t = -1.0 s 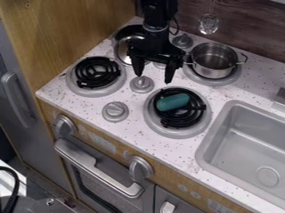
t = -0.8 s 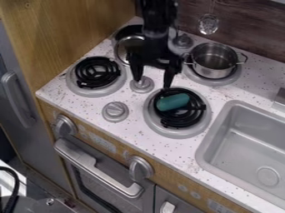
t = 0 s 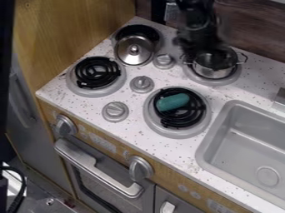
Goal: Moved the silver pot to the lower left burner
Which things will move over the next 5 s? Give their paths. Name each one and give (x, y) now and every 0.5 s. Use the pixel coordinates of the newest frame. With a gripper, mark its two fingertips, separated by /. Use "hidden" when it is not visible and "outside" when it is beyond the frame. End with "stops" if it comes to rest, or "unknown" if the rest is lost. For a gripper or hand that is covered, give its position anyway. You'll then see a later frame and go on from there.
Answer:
silver pot: (214, 60) (214, 60) (214, 60) (205, 61) (177, 65) (130, 69) (106, 68) (97, 65) (91, 69) (93, 69) (94, 68)
black robot gripper: (189, 61)/(216, 70) (202, 64)/(228, 73) (203, 68)/(225, 85) (209, 73)/(220, 81) (191, 77)/(196, 81) (147, 76)/(151, 79) (123, 73)/(127, 76) (113, 71)/(120, 74) (104, 74)/(118, 80) (127, 68)/(150, 77) (138, 70)/(162, 80)

